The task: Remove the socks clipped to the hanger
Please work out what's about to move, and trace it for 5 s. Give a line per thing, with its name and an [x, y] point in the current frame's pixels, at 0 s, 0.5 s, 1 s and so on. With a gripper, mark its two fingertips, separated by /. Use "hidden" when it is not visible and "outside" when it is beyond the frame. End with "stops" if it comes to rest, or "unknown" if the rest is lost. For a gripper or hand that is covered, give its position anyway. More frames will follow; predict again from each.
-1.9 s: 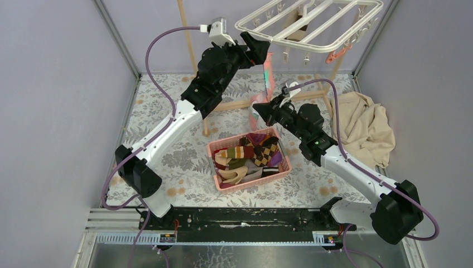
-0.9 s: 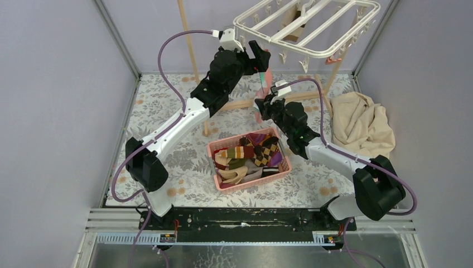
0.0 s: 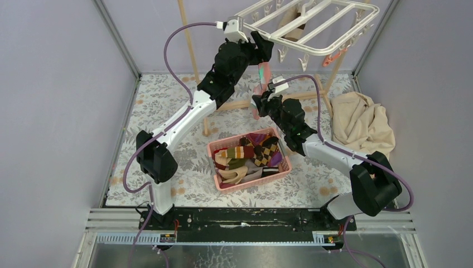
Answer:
pink patterned sock: [262, 87] [264, 87] [264, 84] [263, 85] [259, 101] [252, 128] [246, 150] [245, 157] [246, 162] stops
beige and brown sock: [293, 23] [296, 21] [296, 22] [297, 23] [297, 23] [298, 23] [302, 25] [316, 32] [330, 39] stops
white clip hanger: [305, 19] [306, 21] [307, 20] [305, 19] [304, 19] [303, 19] [303, 19] [303, 20] [300, 21] [297, 21] [296, 22]
robot's left gripper: [252, 43]/[268, 40] [253, 45]/[263, 43] [249, 38]/[264, 34] [255, 35]/[260, 34] [253, 36]/[262, 34] [248, 48]/[263, 45] [233, 53]/[251, 51] [210, 70]/[228, 65] [206, 93]/[224, 88] [203, 95]/[221, 89] [206, 98]/[223, 91]
robot's right gripper: [254, 96]/[254, 96] [255, 95]/[255, 95] [256, 94]/[256, 94] [257, 97]/[257, 97] [259, 110]/[259, 110] [249, 141]/[249, 141] [251, 159]/[251, 159] [238, 180]/[244, 174] [252, 136]/[268, 128] [312, 105]/[326, 111] [318, 85]/[330, 91]

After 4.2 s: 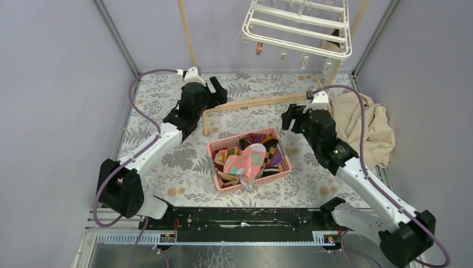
beige and brown sock: [333, 43] [331, 42] [331, 42] [327, 38] [315, 36] [303, 42] [291, 48] [289, 49] [289, 48] [294, 49] [299, 50]
white clip hanger: [298, 21] [296, 22] [296, 22] [297, 21] [294, 24] [282, 34] [270, 43] [272, 45] [273, 46] [269, 45] [265, 44]
wooden hanging rack: [270, 56] [270, 56] [270, 56] [269, 56] [264, 58] [256, 63] [248, 69] stops
robot's left gripper: [206, 95]/[225, 90] [204, 97]/[221, 91] [208, 97]/[224, 91] [207, 97]/[223, 91] [207, 98]/[223, 92] [205, 96]/[222, 90] [206, 96]/[223, 91] [207, 101]/[226, 97] [212, 104]/[231, 101] [211, 97]/[230, 96] [209, 97]/[228, 96]
robot's right gripper: [283, 114]/[300, 114] [314, 99]/[327, 105] [321, 80]/[333, 87] [324, 76]/[329, 78] [323, 83]/[327, 84] [309, 99]/[314, 100] [311, 96]/[324, 99] [333, 66]/[350, 71] [332, 56]/[351, 60] [318, 65]/[327, 64] [300, 73]/[305, 71]

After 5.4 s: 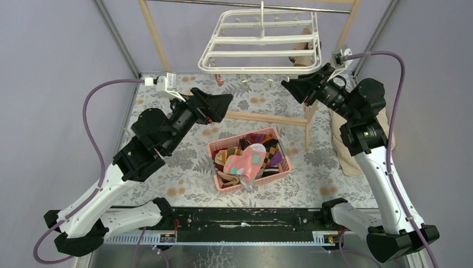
beige and brown sock: [303, 50] [307, 71] [308, 89] [308, 97] [303, 97] [299, 98] [297, 100] [299, 104] [304, 108] [303, 106] [300, 104]
white clip hanger: [262, 43] [256, 41] [258, 40] [265, 39] [266, 37] [265, 37] [265, 38] [266, 38] [267, 38] [270, 40] [275, 41]
robot's left gripper: [213, 96]/[232, 95] [223, 96]/[244, 96] [231, 82]/[256, 81] [220, 71]/[246, 68] [215, 64]/[241, 61] [211, 61]/[236, 57] [208, 60]/[233, 56] [208, 59]/[233, 56] [213, 61]/[238, 59] [214, 73]/[237, 75] [234, 113]/[253, 120]
robot's right gripper: [282, 81]/[286, 78] [257, 91]/[260, 88] [250, 101]/[256, 93] [293, 81]/[315, 76] [309, 90]/[327, 94] [306, 88]/[320, 93] [296, 94]/[307, 95] [293, 93]/[301, 92] [293, 95]/[299, 94] [294, 97]/[295, 97] [293, 89]/[293, 89]

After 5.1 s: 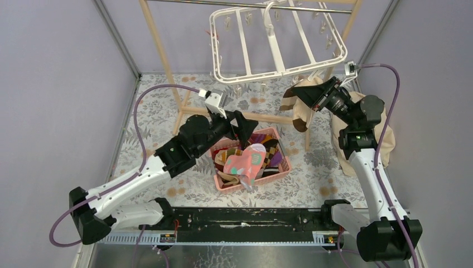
beige and brown sock: [299, 104] [298, 105] [297, 106] [293, 104] [290, 102] [285, 101] [284, 101] [286, 103] [285, 104] [274, 109] [270, 116]
robot's left gripper: [239, 114]/[258, 122] [267, 110]/[285, 123] [284, 105]/[290, 109] [285, 102]/[285, 102] [276, 97]/[276, 97] [268, 91]/[268, 91] [266, 93]/[266, 93] [268, 96]/[268, 96] [270, 99]/[270, 99] [271, 102]/[271, 102] [270, 103]/[270, 103]
robot's right gripper: [293, 88]/[293, 88] [291, 89]/[292, 89] [291, 90]/[291, 90] [289, 94]/[292, 92] [293, 99]/[302, 97] [297, 96]/[308, 95] [300, 88]/[310, 86] [300, 86]/[309, 84] [300, 86]/[307, 85] stops

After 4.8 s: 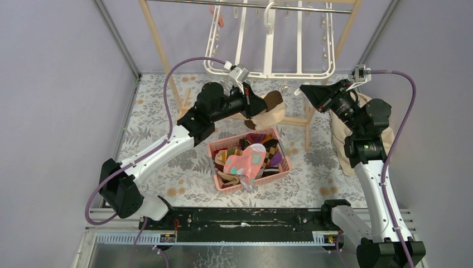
pink patterned sock: [246, 163] [246, 163] [245, 165] [242, 170] [242, 171] [245, 167] [247, 163] [253, 154] [258, 145] [259, 133] [260, 122]
beige and brown sock: [268, 113] [276, 124] [267, 141] [266, 154] [263, 157] [265, 155] [267, 153] [273, 150] [276, 148] [279, 141] [281, 132]
wooden hanging rack: [248, 70] [248, 70] [248, 70] [248, 70] [248, 70] [248, 70] [248, 70] [248, 70] [248, 69] [247, 65] [245, 59]
pink basket of socks: [249, 160] [249, 160] [249, 160] [249, 160] [249, 159] [250, 157] [251, 154] [257, 149] [259, 147] [262, 139] [264, 129]
robot's left gripper: [271, 103]/[271, 103] [269, 113]/[269, 113] [265, 138]/[265, 138] [254, 157]/[255, 157] [240, 154]/[254, 158] [232, 138]/[250, 143] [227, 149]/[245, 153] [235, 158]/[253, 162] [237, 145]/[255, 146] [241, 127]/[258, 128] [236, 113]/[253, 113]
robot's right gripper: [303, 85]/[304, 85] [300, 85]/[307, 84] [296, 98]/[307, 101] [283, 115]/[293, 117] [257, 148]/[269, 146] [253, 162]/[268, 159] [253, 154]/[270, 149] [265, 148]/[284, 146] [267, 150]/[285, 149] [271, 138]/[289, 141] [269, 126]/[286, 129]

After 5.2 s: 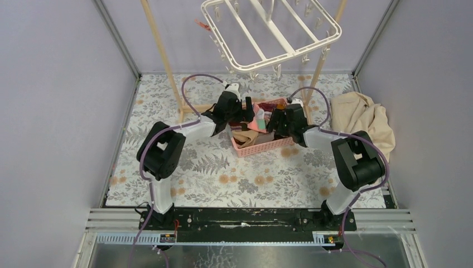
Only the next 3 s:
pink patterned sock: [259, 119] [262, 134] stops
beige and brown sock: [281, 130] [286, 146] stops
pink basket of socks: [263, 127] [269, 139] stops
robot's left gripper: [234, 112]/[251, 112] [224, 114]/[242, 114] [201, 103]/[222, 103] [174, 124]/[194, 121] [164, 127]/[182, 123] [167, 123]/[184, 121] [167, 131]/[185, 130]
robot's right gripper: [269, 126]/[285, 130] [273, 143]/[291, 146] [291, 121]/[312, 123] [316, 133]/[337, 139] [319, 133]/[339, 140] [314, 133]/[334, 138] [312, 130]/[332, 134]

